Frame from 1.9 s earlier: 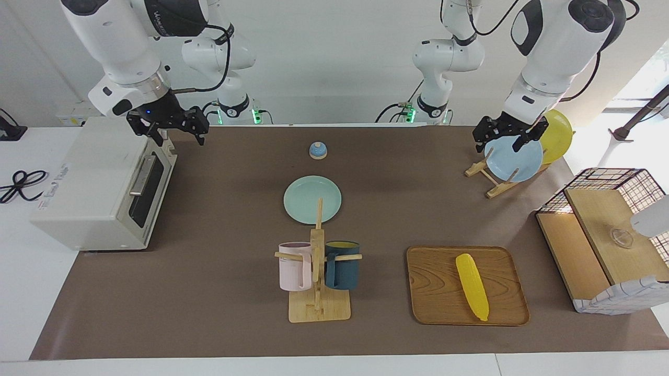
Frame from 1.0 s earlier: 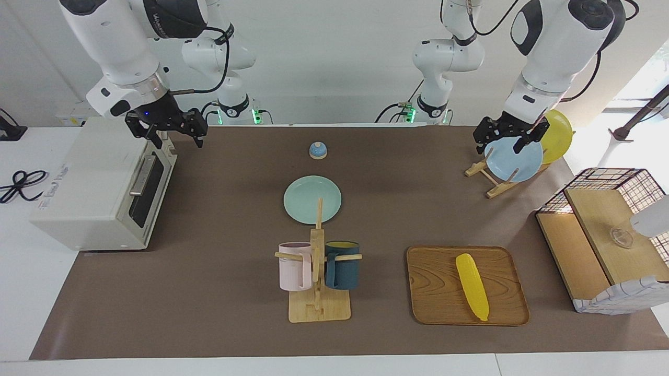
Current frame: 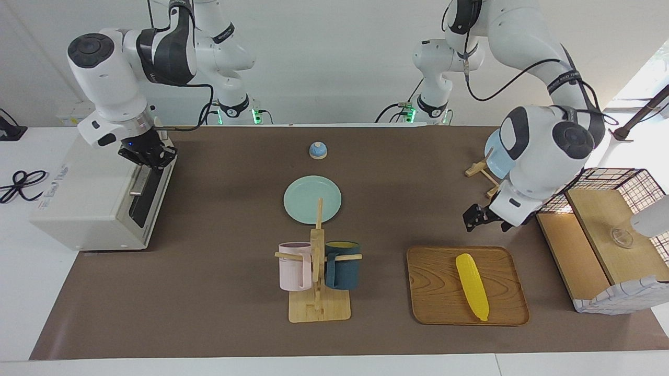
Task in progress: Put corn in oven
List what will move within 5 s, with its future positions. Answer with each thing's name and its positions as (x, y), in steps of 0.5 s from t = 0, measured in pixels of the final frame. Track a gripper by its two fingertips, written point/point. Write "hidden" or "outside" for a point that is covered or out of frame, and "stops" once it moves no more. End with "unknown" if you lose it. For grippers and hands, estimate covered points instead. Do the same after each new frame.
yellow corn cob: (473, 286) (473, 286) (473, 286) (472, 286) (472, 281) (463, 253) (414, 203) (354, 190) (328, 188) (315, 198) (311, 198)
oven door with glass window: (152, 190) (152, 190) (152, 190) (157, 190) (169, 194) (178, 201) (181, 204) stops
robot's left gripper: (471, 229)/(504, 229) (466, 271)/(499, 273) (461, 280)/(492, 282) (458, 285)/(486, 288) (461, 283)/(480, 285) (458, 254)/(478, 255) (399, 201)/(419, 200) (341, 190)/(358, 189) (316, 190)/(332, 190) (303, 195)/(319, 195) (300, 194)/(325, 194)
robot's right gripper: (158, 173)/(159, 173) (143, 176)/(143, 177) (143, 178)/(143, 178) (162, 182)/(162, 182) (190, 194)/(190, 194) (208, 208)/(208, 208) (210, 210)/(210, 210) (212, 212)/(212, 212) (221, 210)/(221, 210) (227, 197)/(227, 197) (212, 172)/(221, 172)

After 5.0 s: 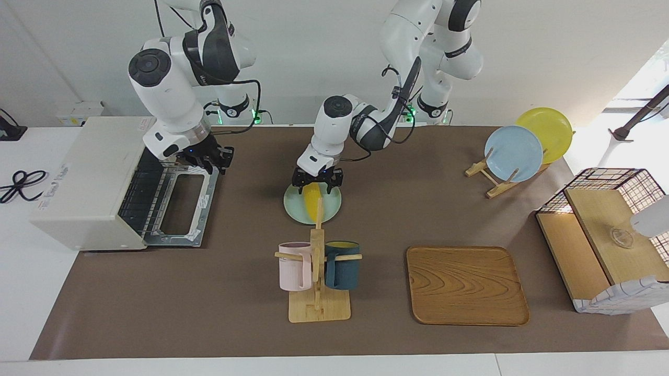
yellow corn cob: (311, 198) (311, 198) (311, 198) (311, 198) (311, 198) (311, 198) (313, 197) (299, 196) (266, 192) (213, 188) (168, 188)
light green plate: (313, 200) (313, 200) (313, 200) (313, 200) (313, 200) (313, 200) (313, 200) (303, 198) (266, 194) (212, 189) (169, 188)
robot's left gripper: (300, 194)/(325, 194) (329, 197)/(357, 196) (402, 200)/(432, 197) (458, 195)/(491, 194) (478, 172)/(511, 172) (472, 160)/(506, 161) (475, 159)/(509, 160) stops
robot's right gripper: (212, 172)/(221, 172) (198, 168)/(230, 169) (250, 169)/(283, 167) (319, 172)/(349, 170) (336, 186)/(357, 183) (331, 194)/(347, 191) (338, 194)/(339, 194) (330, 191)/(330, 191) (303, 185)/(304, 185) (239, 189)/(240, 189) (196, 190)/(197, 190)

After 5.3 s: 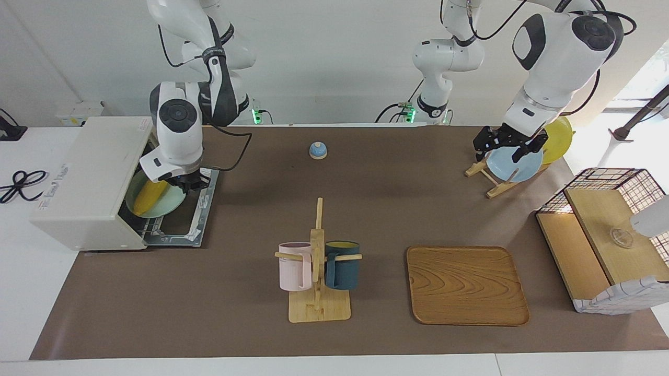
yellow corn cob: (154, 190) (142, 189) (143, 187) (149, 187) (151, 186) (152, 186) (152, 186) (152, 186) (150, 185) (139, 181) hidden
light green plate: (156, 191) (145, 190) (145, 187) (148, 187) (150, 187) (151, 187) (151, 187) (151, 187) (149, 187) (137, 184) hidden
oven door with glass window: (183, 206) (183, 206) (183, 206) (183, 206) (183, 206) (183, 206) (183, 206) (183, 206) (181, 204) (167, 194) (152, 191)
robot's right gripper: (185, 192)/(186, 192) (171, 192)/(172, 192) (173, 190)/(174, 191) (169, 189)/(180, 191) (177, 189)/(187, 190) (214, 195)/(215, 195) (220, 204)/(220, 204) (217, 207)/(218, 207) (212, 206)/(212, 206) (182, 188)/(182, 188) (145, 177)/(145, 177)

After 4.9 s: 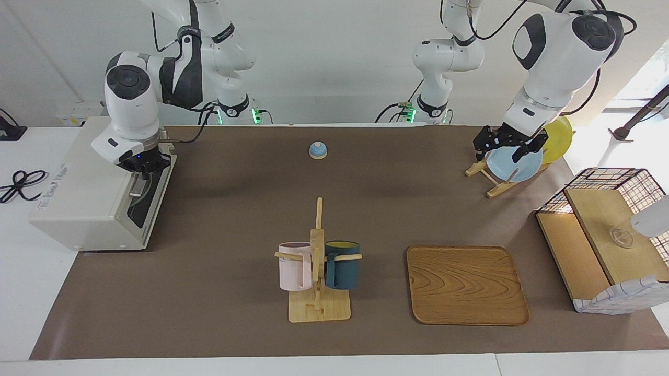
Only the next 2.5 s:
robot's right gripper: (145, 177)/(145, 177) (149, 171)/(150, 171) (178, 153)/(182, 153) (172, 155)/(192, 154) (160, 150)/(198, 147) (158, 148)/(196, 146)

